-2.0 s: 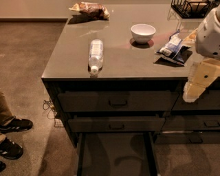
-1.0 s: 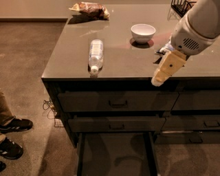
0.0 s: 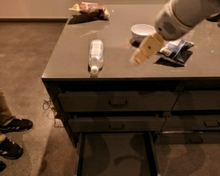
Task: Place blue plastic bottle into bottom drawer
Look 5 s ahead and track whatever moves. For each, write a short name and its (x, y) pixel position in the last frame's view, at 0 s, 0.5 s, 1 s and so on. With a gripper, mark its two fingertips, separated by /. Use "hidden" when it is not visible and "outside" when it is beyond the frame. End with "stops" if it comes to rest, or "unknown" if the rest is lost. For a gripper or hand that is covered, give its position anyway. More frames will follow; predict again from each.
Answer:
robot gripper with yellow fingers: (133, 63)/(162, 35) (119, 46)/(151, 30) (110, 40)/(146, 30) (104, 40)/(143, 36) (93, 40)/(134, 45) (85, 41)/(127, 47) (78, 44)/(120, 48) (75, 48)/(117, 52) (74, 52)/(115, 57) (80, 56)/(108, 59) (84, 58)/(102, 61)

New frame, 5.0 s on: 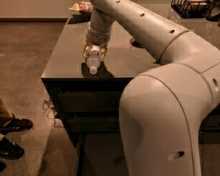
clear plastic bottle with blue label: (94, 55) (94, 52) (94, 49) (93, 50) (91, 62) (89, 73) (86, 86) (91, 104) (97, 120) (98, 122) (102, 128)
robot gripper with yellow fingers: (84, 58)/(102, 61) (85, 56)/(103, 56) (86, 54)/(104, 52) (86, 56)/(104, 52) (84, 68)/(100, 62) (82, 81)/(96, 72) (80, 94)/(91, 84) (86, 113)/(95, 103) (93, 129)/(100, 117) (94, 131)/(101, 119) (98, 137)/(105, 126)

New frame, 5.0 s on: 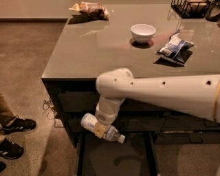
clear plastic bottle with blue label: (102, 128) (104, 134) (107, 141) (110, 144) (112, 146) (113, 148) (115, 150) (115, 151) stops
robot gripper with yellow fingers: (98, 137)/(105, 126) (101, 143)/(107, 132) (104, 149)/(110, 139) (108, 153)/(113, 142) (111, 155)/(115, 145) (113, 156)/(117, 146) (114, 157)/(119, 147) (115, 159)/(119, 149) stops

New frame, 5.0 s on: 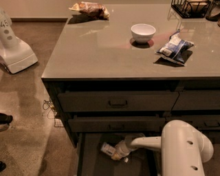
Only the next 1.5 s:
robot gripper with yellow fingers: (113, 159)/(119, 150) (114, 162)/(120, 146) (114, 165)/(122, 143) (115, 166)/(123, 141)

